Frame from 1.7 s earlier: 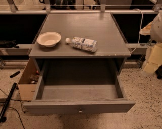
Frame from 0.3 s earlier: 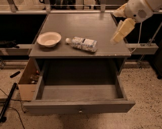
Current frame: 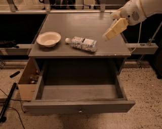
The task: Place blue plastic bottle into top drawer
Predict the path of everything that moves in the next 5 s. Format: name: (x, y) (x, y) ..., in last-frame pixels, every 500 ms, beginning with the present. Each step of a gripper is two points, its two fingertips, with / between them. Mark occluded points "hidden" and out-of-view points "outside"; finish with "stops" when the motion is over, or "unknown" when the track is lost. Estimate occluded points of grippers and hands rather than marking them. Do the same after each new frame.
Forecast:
robot gripper with yellow fingers: (104, 38)/(111, 16) (98, 41)/(105, 19) (92, 44)/(102, 23) (88, 47)/(100, 28) (84, 48)/(97, 30) (81, 49)/(94, 32) (81, 50)/(93, 35) (81, 50)/(91, 37) (82, 48)/(89, 39) (83, 47)/(87, 41) (83, 47)/(87, 41)

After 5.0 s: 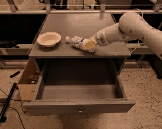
clear plastic bottle with blue label: (82, 44) (86, 41) (94, 44) (103, 53) (108, 67) (101, 67) (93, 67) (91, 70) (85, 77) (81, 83) (83, 83)
robot gripper with yellow fingers: (83, 47)/(87, 41) (88, 44)/(92, 37) (96, 49)/(102, 41) (105, 59)/(112, 50) (112, 74)/(118, 64) (104, 72)/(109, 63) (96, 71)/(101, 62) (94, 73)/(99, 65) (88, 82)/(93, 73) (84, 87)/(89, 79) (85, 87)/(89, 80)

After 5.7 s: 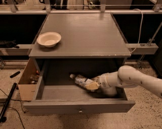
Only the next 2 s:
robot gripper with yellow fingers: (86, 87)/(90, 80) (85, 87)/(90, 80) (86, 87)/(90, 80) (86, 88)/(92, 79) (86, 92)/(98, 76)

